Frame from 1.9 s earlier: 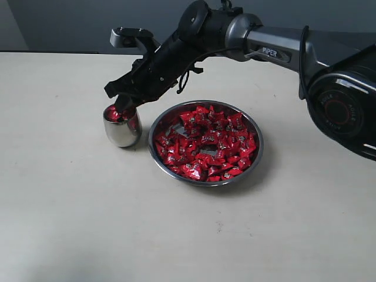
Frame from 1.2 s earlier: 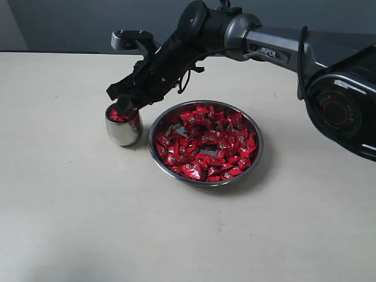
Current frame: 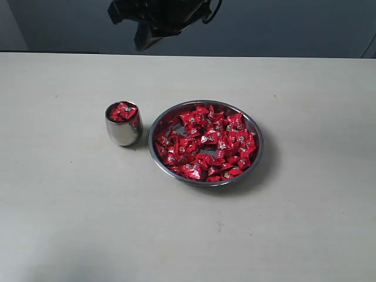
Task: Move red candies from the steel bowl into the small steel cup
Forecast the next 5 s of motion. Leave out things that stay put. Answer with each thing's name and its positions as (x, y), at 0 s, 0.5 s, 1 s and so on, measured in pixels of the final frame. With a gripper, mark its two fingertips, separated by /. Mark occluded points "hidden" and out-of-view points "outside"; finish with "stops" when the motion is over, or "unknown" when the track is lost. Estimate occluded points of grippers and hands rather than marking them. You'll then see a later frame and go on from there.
robot's right gripper: (138, 45)/(138, 45) outside outside outside outside outside outside outside outside outside outside

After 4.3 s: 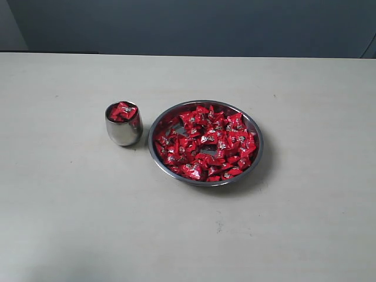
robot's right gripper: outside outside (319, 27)/(320, 27) (364, 77)/(364, 77) outside outside outside outside outside outside outside

